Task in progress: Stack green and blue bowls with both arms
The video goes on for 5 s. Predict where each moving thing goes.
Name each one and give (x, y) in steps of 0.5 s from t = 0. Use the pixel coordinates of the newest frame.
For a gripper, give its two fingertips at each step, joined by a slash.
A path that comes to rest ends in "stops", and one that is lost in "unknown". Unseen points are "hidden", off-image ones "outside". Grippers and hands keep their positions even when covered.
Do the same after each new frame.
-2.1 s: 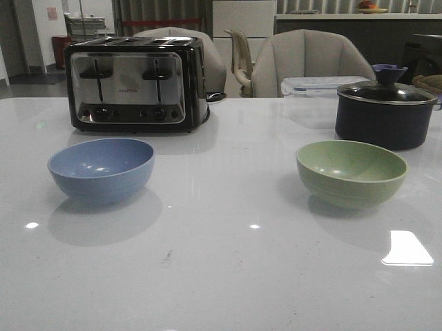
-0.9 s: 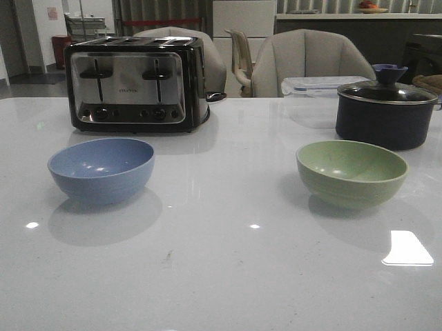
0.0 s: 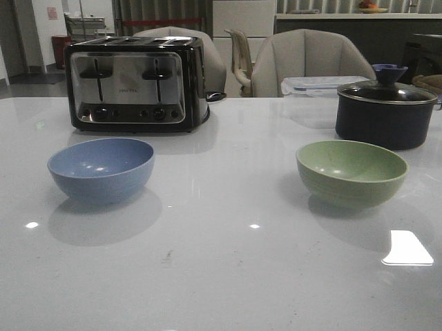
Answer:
green bowl: (352, 174) (352, 174) (354, 174) (355, 174) (340, 162) (285, 157) (216, 222) (213, 223) stops
robot's left gripper: outside outside outside outside outside outside outside outside outside outside/(14, 112) (35, 159)/(78, 163)
robot's right gripper: outside outside (396, 145)/outside (387, 183)/(416, 187) (393, 174)/(407, 176) (312, 149)/(326, 149) (248, 215)/(264, 213) (248, 163)/(283, 158) (362, 85)/(403, 76) (403, 93)/outside (404, 94)/outside

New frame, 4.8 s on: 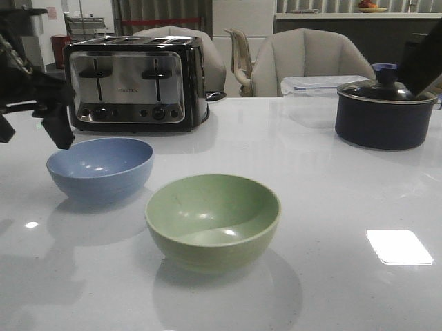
blue bowl: (101, 171) (101, 171) (95, 144) (104, 117) (148, 151) (193, 185) (210, 198) stops
robot's left gripper: (11, 148)/(58, 152) (51, 170)/(82, 172) (52, 159)/(62, 160) (82, 89)/(92, 90) (173, 150)/(182, 152) (164, 160)/(197, 170) (69, 23)/(111, 30) outside outside outside outside
robot's right gripper: (404, 94)/outside (404, 94)/outside (404, 94)/outside (404, 94)/outside (404, 94)/outside (404, 94)/outside (403, 93)/outside (405, 93)/outside outside outside outside

